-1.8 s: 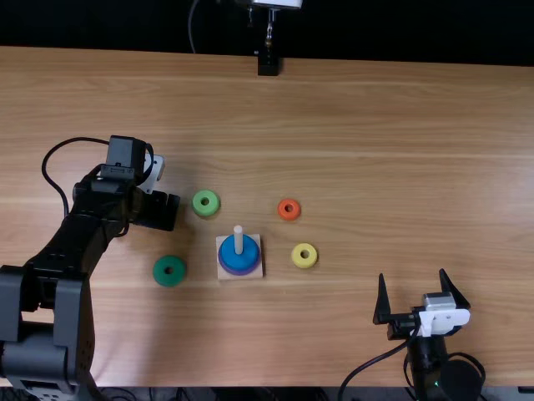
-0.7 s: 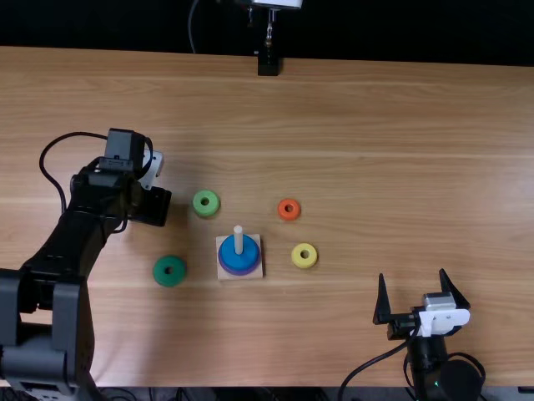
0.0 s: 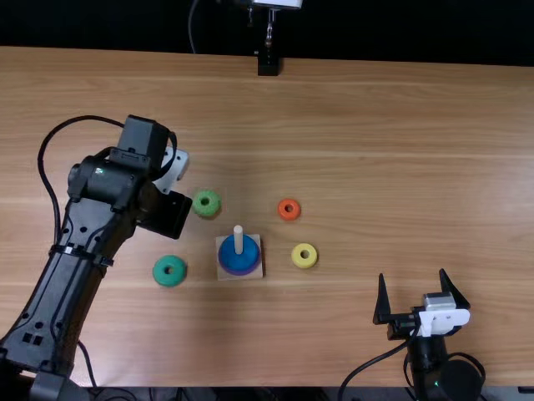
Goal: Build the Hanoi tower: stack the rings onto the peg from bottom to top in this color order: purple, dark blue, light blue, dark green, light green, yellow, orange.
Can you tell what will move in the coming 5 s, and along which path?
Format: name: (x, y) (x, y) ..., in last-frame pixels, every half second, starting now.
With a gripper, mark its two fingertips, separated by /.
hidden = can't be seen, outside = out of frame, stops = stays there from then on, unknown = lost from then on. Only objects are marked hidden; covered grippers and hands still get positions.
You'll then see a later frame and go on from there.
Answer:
robot's left gripper: (145, 206)/(180, 219) (188, 202)/(225, 216) (207, 212)/(243, 228) (214, 217)/(250, 232) (220, 218)/(256, 234) (221, 219)/(256, 235) (217, 215)/(262, 235) (177, 156)/(232, 169) (147, 199)/(199, 212) (140, 246)/(187, 264) (144, 247)/(190, 266)

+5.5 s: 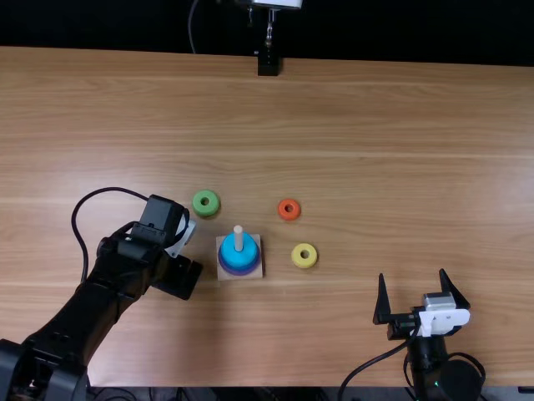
dark green ring: hidden hidden hidden hidden hidden (178, 230) (196, 229) (223, 228) (235, 230) (236, 233) (238, 241)
robot's left gripper: (143, 260)/(188, 279) (144, 258)/(189, 277) (153, 259)/(181, 270) (153, 259)/(181, 270) (147, 244)/(179, 255) (159, 216)/(193, 228) (187, 210)/(223, 223) (214, 214)/(248, 227) (221, 217)/(255, 230) (221, 217)/(257, 231) (214, 202)/(263, 219)

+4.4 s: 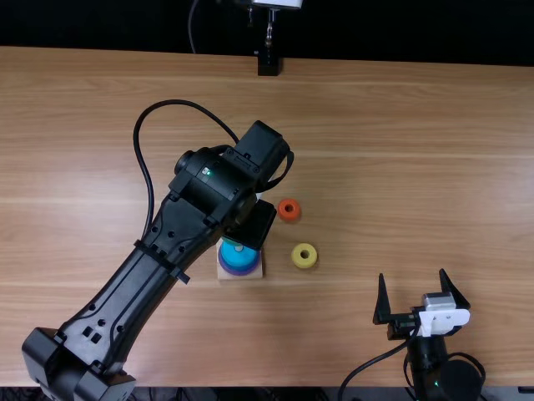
dark green ring: (236, 231) (237, 239) (239, 246) stops
light green ring: hidden hidden (205, 203) (205, 203) (205, 203) hidden hidden hidden (190, 199) hidden hidden
robot's left gripper: (222, 217)/(256, 231) (216, 211)/(263, 229) (188, 155)/(242, 165) (180, 176)/(227, 192) (180, 185)/(225, 201) (182, 191)/(225, 207) (189, 194)/(217, 204) (184, 207)/(209, 216) (178, 187)/(207, 198) (190, 185)/(222, 194) (212, 209)/(244, 219)

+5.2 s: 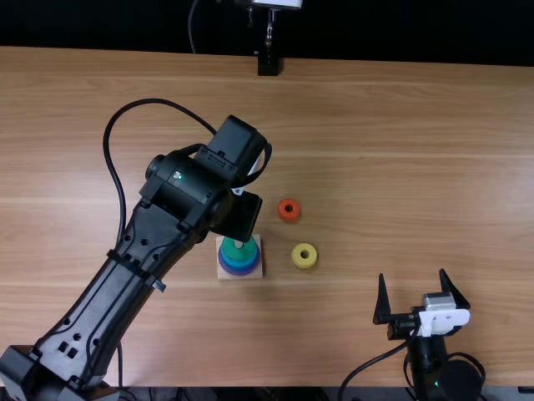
robot's left gripper: (214, 210)/(246, 220) (223, 216)/(255, 227) (224, 216)/(256, 227) (223, 220)/(255, 231) (218, 221)/(256, 234) (216, 169)/(265, 180) (97, 164)/(157, 162) (67, 245)/(124, 239) (86, 267)/(139, 266) stops

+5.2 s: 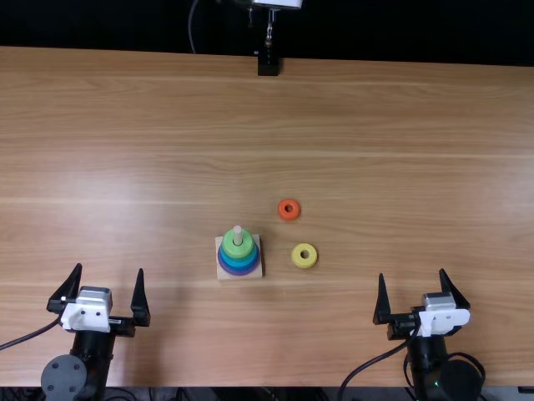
robot's right gripper: (382, 273)/(439, 268) (382, 273)/(439, 268) (412, 263)/(482, 259) (364, 214)/(425, 198) (300, 215)/(349, 195) (295, 243)/(340, 228) (275, 256)/(318, 238) (276, 258)/(318, 240) (277, 258)/(318, 241) (292, 265)/(313, 256) (292, 265)/(313, 256)

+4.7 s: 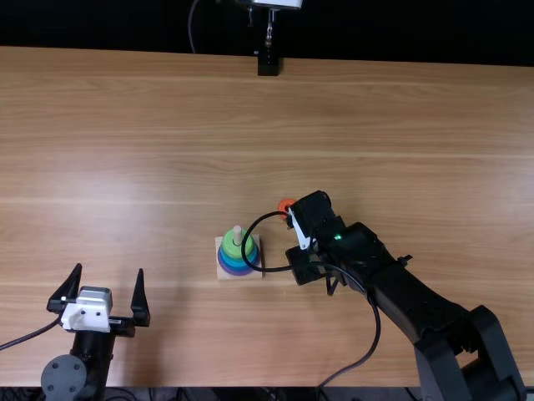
robot's right gripper: (292, 265)/(313, 256) (292, 265)/(313, 256) (294, 261)/(316, 252) (303, 262)/(314, 258) (298, 268)/(321, 259) (285, 260)/(322, 244) (277, 249)/(319, 232) (274, 246)/(318, 228) (273, 250)/(316, 232) (274, 254)/(317, 236) (271, 256)/(314, 237)

